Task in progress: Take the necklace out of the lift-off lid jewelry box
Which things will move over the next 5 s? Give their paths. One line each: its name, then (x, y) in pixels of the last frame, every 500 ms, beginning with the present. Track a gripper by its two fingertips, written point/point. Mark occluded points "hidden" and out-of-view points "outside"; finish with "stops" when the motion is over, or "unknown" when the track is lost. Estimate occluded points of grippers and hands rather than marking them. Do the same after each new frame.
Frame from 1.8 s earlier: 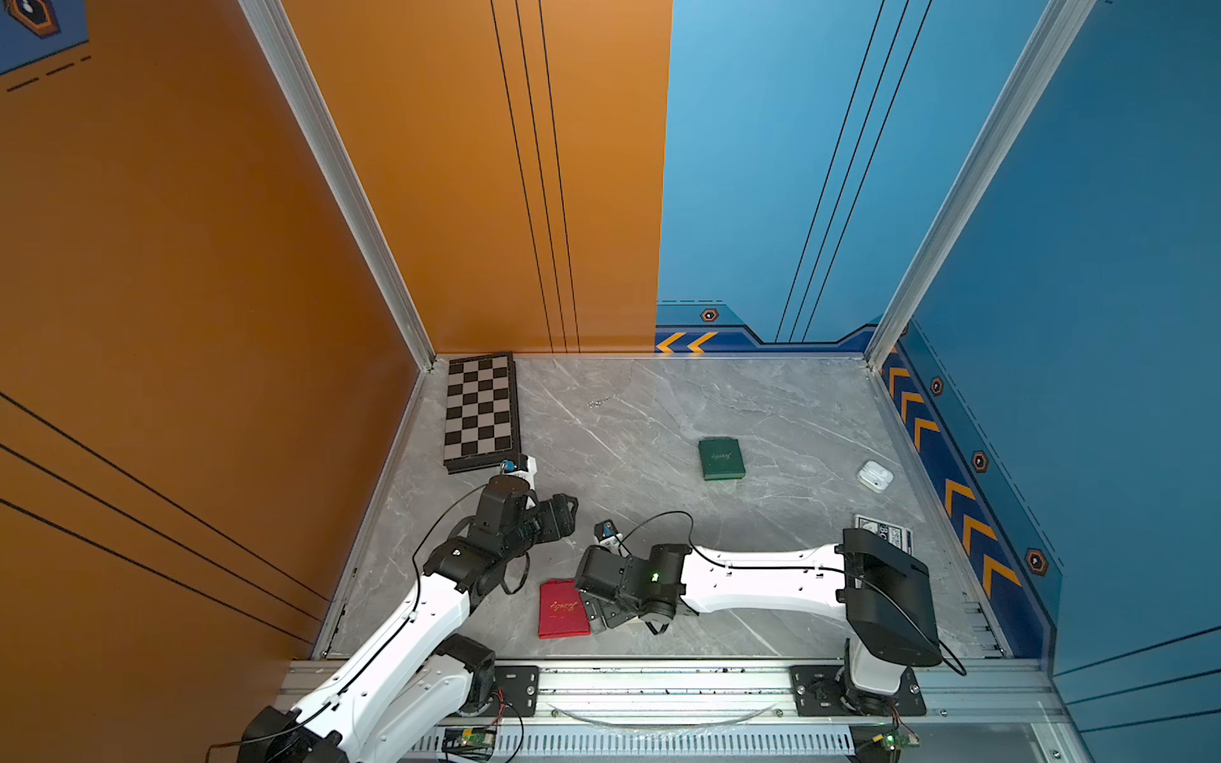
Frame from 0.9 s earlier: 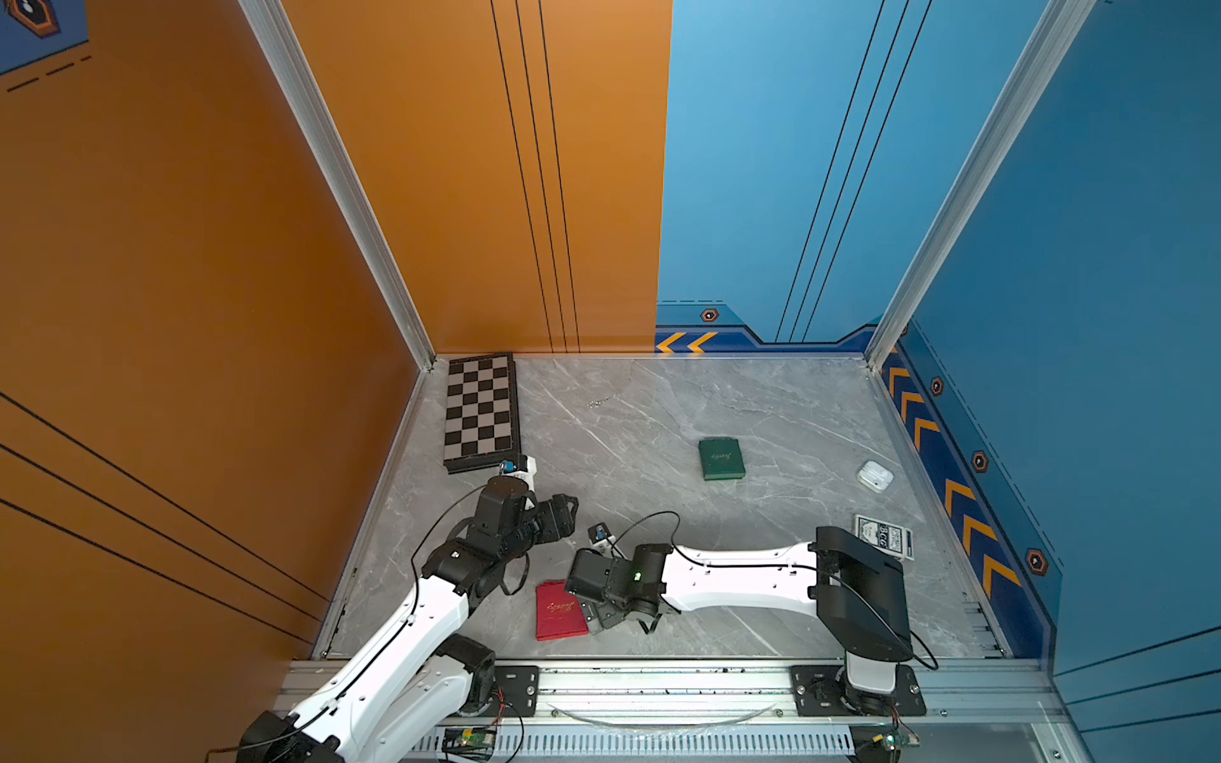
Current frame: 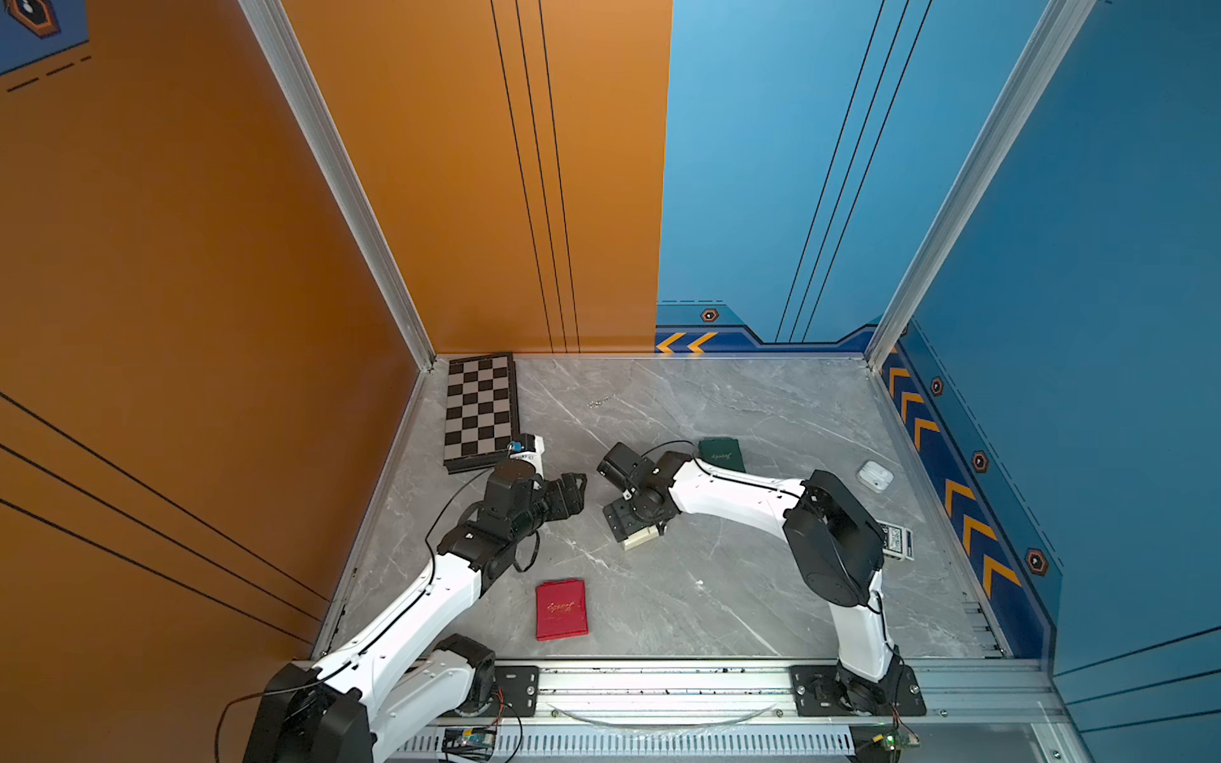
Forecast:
cream jewelry box base: (635, 528) (647, 504) (665, 486) (681, 481) (680, 483) (677, 488) stops
cream jewelry box lid: (635, 525) (647, 500) (665, 482) (681, 477) (680, 479) (677, 484) (674, 488) (674, 488) (675, 487) (675, 483) (672, 476)
robot's left gripper: (550, 483)/(585, 478) (560, 461)/(598, 460) (587, 460)/(625, 472) (627, 489)/(658, 527) (636, 486)/(667, 526) stops
robot's right gripper: (617, 527)/(654, 509) (627, 505)/(661, 489) (646, 485)/(681, 470) (664, 480)/(699, 464) (660, 486)/(694, 469) (654, 494)/(688, 474) (652, 496)/(686, 476) (653, 497)/(687, 477) (654, 494)/(688, 477) (656, 488)/(689, 474) (654, 476)/(686, 467)

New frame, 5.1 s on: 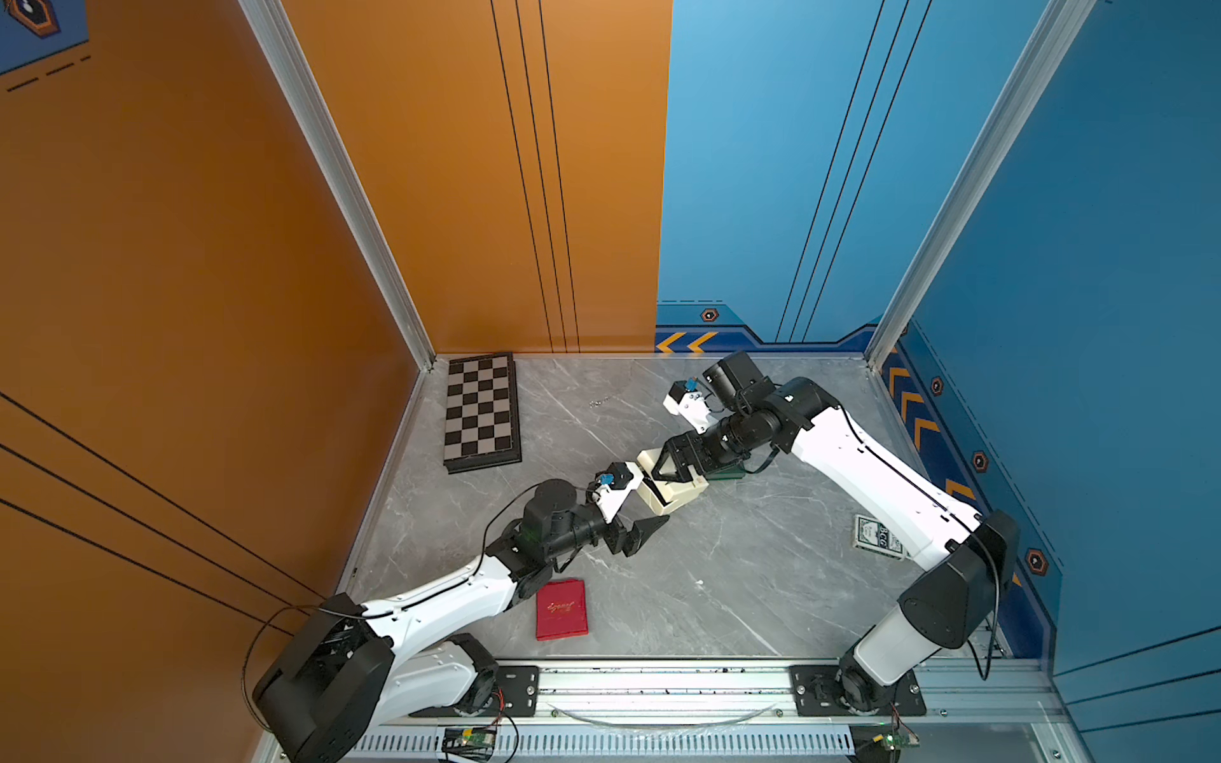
cream jewelry box base: (672, 488) (664, 488) (654, 486) (651, 486) (649, 485) (649, 485) (648, 485) (645, 485) (644, 491) (639, 508) (640, 509)
cream jewelry box lid: (672, 475) (715, 454) (723, 517) (714, 525) stops
black foam insert: (670, 485) (664, 486) (654, 485) (651, 484) (649, 483) (649, 483) (648, 483) (645, 483) (644, 489) (638, 505) (640, 505)
robot's left gripper: (644, 482)/(667, 517) (640, 485)/(663, 521) (629, 484)/(654, 519) (626, 482)/(652, 516) (625, 483)/(651, 516) (625, 483)/(651, 517) (625, 484)/(651, 517) (619, 479)/(652, 517) (586, 477)/(628, 500) (558, 475)/(604, 486) (551, 474)/(598, 483)
robot's right gripper: (656, 475)/(688, 465) (696, 453)/(733, 449) (701, 516)/(740, 512) (690, 523)/(735, 517) (694, 447)/(728, 443) (668, 466)/(687, 461) (661, 476)/(666, 475) (663, 473)/(664, 473) (667, 490)/(668, 490) (657, 502)/(664, 501) (639, 488)/(655, 483)

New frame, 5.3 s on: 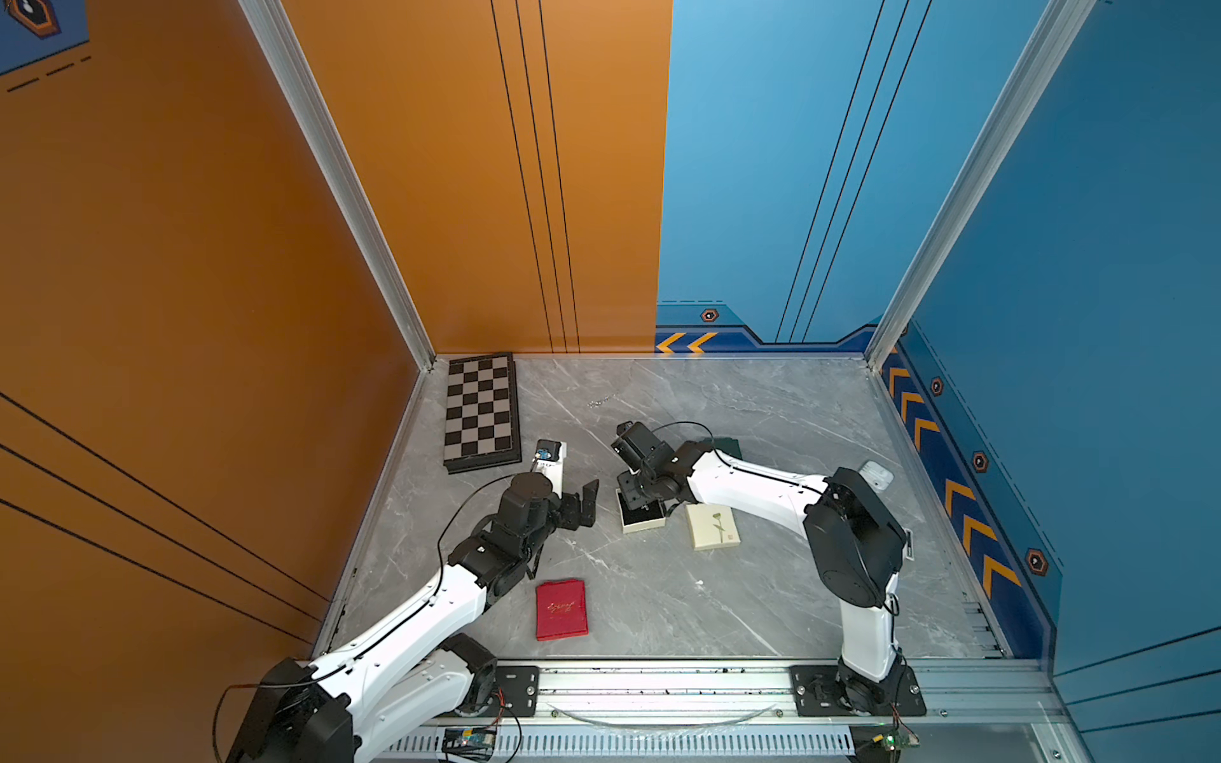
black foam insert: (641, 505) (641, 505) (641, 505) (643, 497) (645, 477) (648, 471) (645, 469) (641, 473) stops
robot's left gripper: (549, 474)/(596, 483) (547, 475)/(594, 483) (547, 475)/(594, 483) (549, 472)/(596, 480) (559, 470)/(604, 479) (602, 483)/(632, 491) (620, 483)/(642, 488) (632, 482)/(635, 483) stops
robot's right gripper: (628, 489)/(644, 482) (632, 502)/(648, 494) (628, 503)/(646, 494) (635, 499)/(638, 497) (637, 468)/(639, 468) (641, 463)/(643, 463) (638, 459)/(639, 458) (630, 466)/(632, 465) (629, 468)/(638, 465) stops

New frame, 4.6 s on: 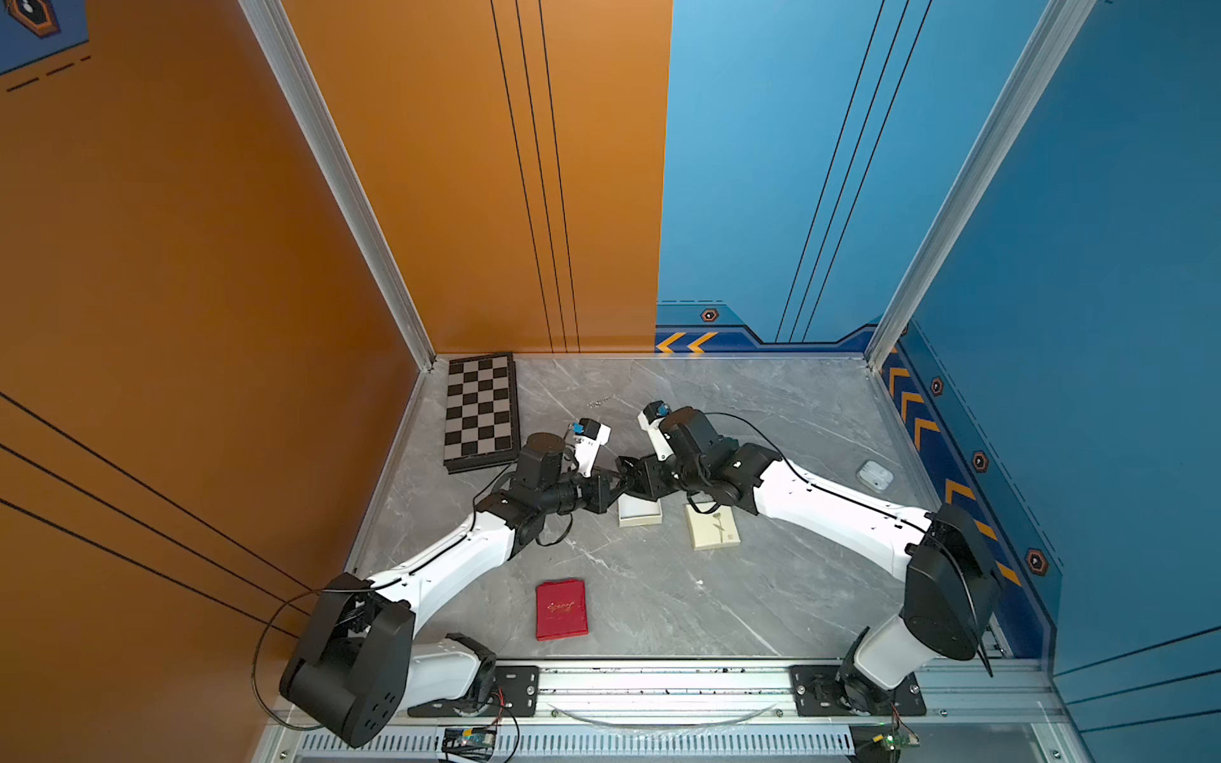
robot's right gripper: (632, 474)/(645, 470) (633, 478)/(638, 476) (642, 470)/(643, 470) (637, 473)/(654, 468) (634, 478)/(648, 474) (638, 478)/(652, 474) (642, 474)/(665, 467) (650, 456)/(667, 459) (638, 451)/(650, 456) stops

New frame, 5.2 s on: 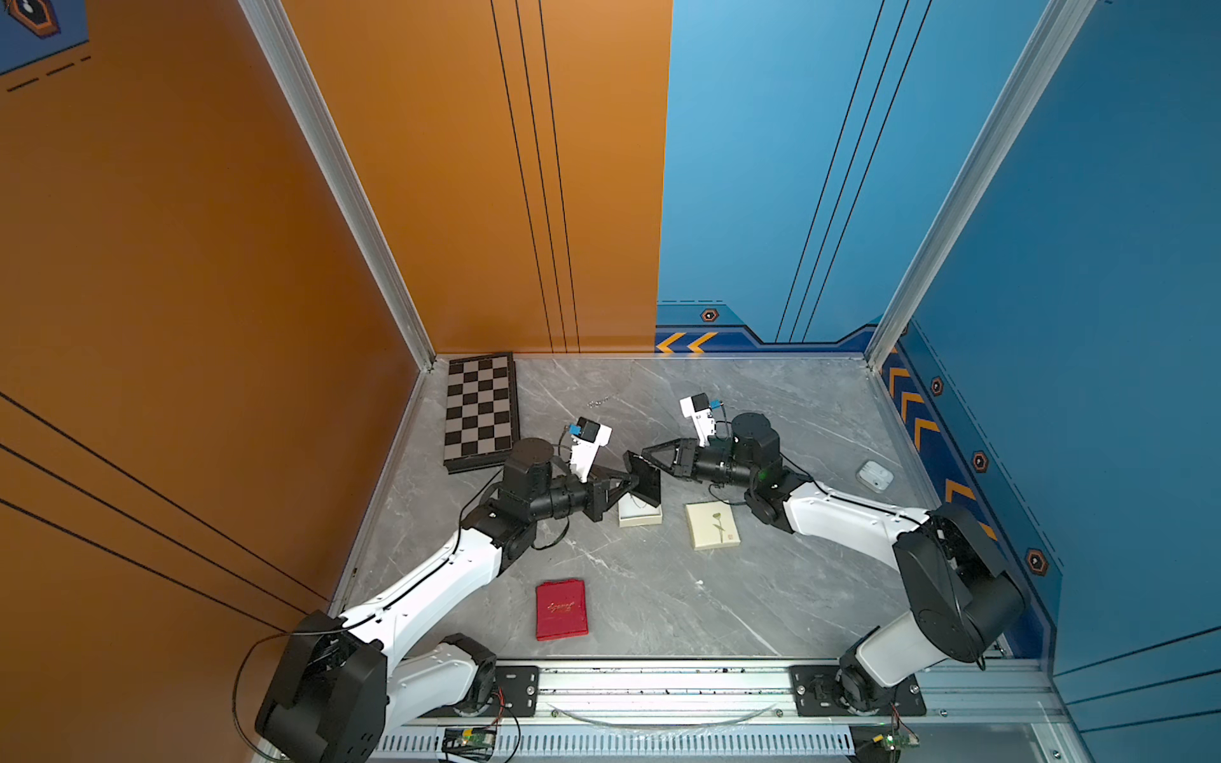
black foam insert: (643, 479) (643, 479) (643, 477) (638, 463) (639, 454) (642, 452) (643, 459) (642, 472) (640, 480) (616, 477) (595, 475)
thin silver necklace: (645, 473) (645, 473) (645, 471) (640, 458) (641, 450) (642, 441) (642, 427) (646, 410) stops
robot's left gripper: (637, 480)/(638, 480) (637, 480)/(638, 480) (636, 479)/(637, 480) (632, 469)/(632, 469) (633, 457)/(634, 457) (635, 456)/(636, 457) (635, 462)/(636, 463) (635, 476)/(635, 477) (639, 486)/(639, 486) (628, 485)/(629, 485) (589, 477)/(590, 477)
robot's right gripper: (643, 453)/(644, 453) (651, 441)/(651, 441) (663, 449)/(671, 451) (658, 482)/(675, 480) (631, 470)/(649, 465) (645, 439)/(646, 439) (649, 400)/(650, 400) (656, 369)/(656, 369) (659, 355)/(660, 355) (655, 348)/(656, 348) (640, 370)/(640, 370)

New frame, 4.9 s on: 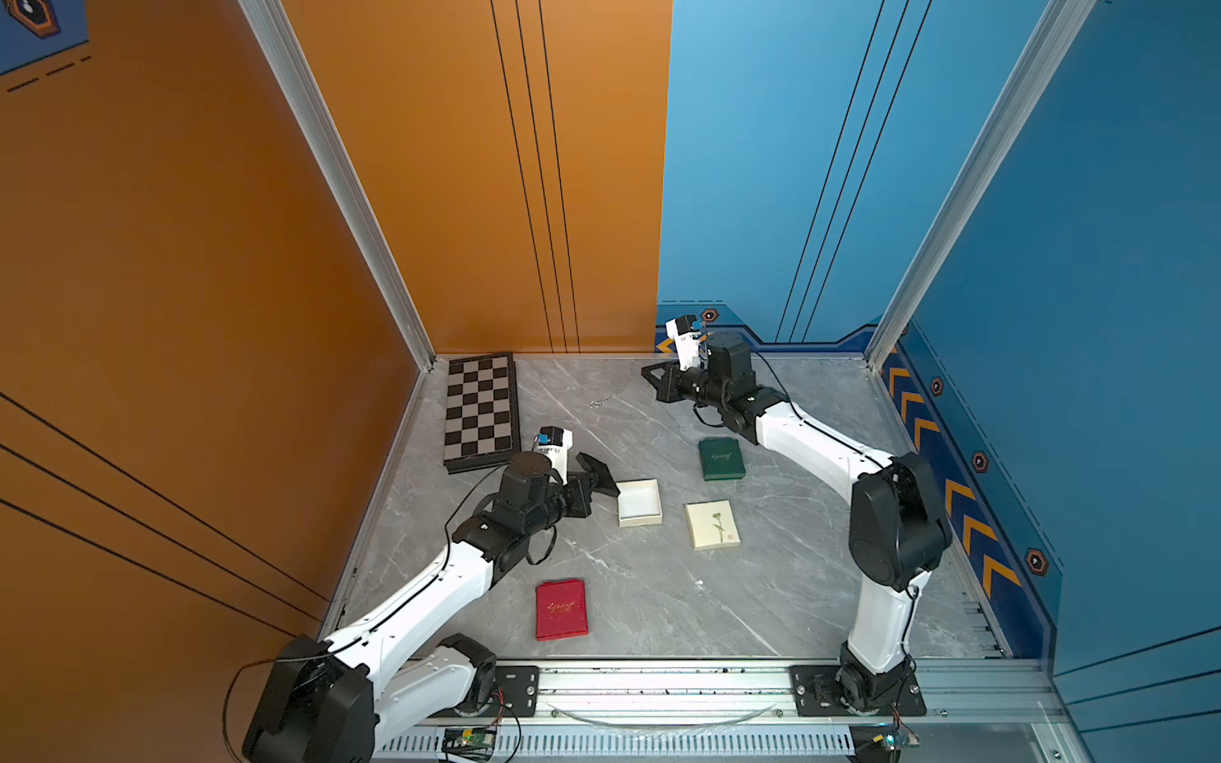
black foam insert: (597, 475) (584, 475) (574, 475) (574, 475) (576, 473) (593, 460) (624, 446) (635, 450) stops
robot's left gripper: (595, 477)/(596, 477) (576, 477)/(577, 477) (571, 477)/(572, 477) (570, 477)/(571, 477) (574, 476)/(575, 476) (592, 463)/(593, 463) (622, 453)/(622, 453) (631, 459)/(631, 459) (628, 458)/(629, 459) (629, 458)/(630, 458) (593, 455)/(609, 460)
robot's right gripper: (643, 370)/(644, 370) (630, 380)/(630, 380) (642, 381)/(643, 381) (665, 365)/(666, 365) (670, 369)/(679, 372) (685, 382)/(696, 387) (652, 436)/(667, 446) (642, 433)/(651, 443) (640, 440)/(647, 450) (638, 445)/(639, 447) (642, 459)/(643, 460)

